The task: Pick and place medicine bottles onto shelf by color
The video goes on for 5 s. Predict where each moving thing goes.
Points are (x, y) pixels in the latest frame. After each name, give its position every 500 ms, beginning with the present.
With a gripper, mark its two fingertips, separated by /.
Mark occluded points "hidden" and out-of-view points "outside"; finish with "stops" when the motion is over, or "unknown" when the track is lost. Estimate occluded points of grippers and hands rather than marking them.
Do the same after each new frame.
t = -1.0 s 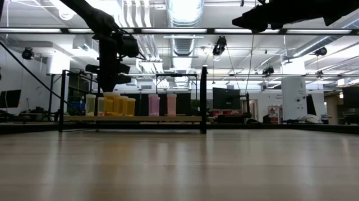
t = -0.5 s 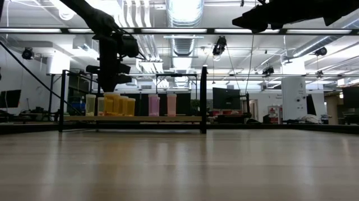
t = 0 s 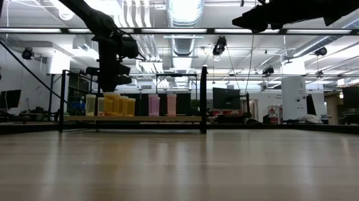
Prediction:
robot's left gripper: (109, 99)/(109, 99) (110, 99)/(110, 99) (110, 99)/(110, 99) (110, 97)/(110, 97) (113, 80)/(113, 80) (117, 86)/(117, 86) (107, 97)/(107, 97) (108, 98)/(108, 98) (110, 91)/(110, 91) (122, 50)/(122, 50) (96, 29)/(96, 29)
robot's right gripper: (242, 16)/(232, 22) (242, 16)/(232, 21) (242, 16)/(232, 21) (242, 16)/(232, 21) (242, 16)/(232, 21) (242, 16)/(232, 21) (242, 17)/(232, 22) (242, 17)/(232, 22) (242, 17)/(232, 22) (248, 24)/(238, 27) (277, 19)/(265, 26)

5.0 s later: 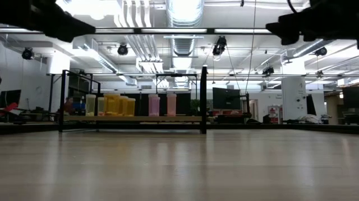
robot's left gripper: (96, 29)/(96, 29) (89, 37)/(89, 37) (91, 55)/(91, 55) (92, 63)/(92, 63) (92, 67)/(92, 67) stops
robot's right gripper: (277, 19)/(265, 26) (287, 33)/(277, 38) (285, 43)/(276, 53) stops

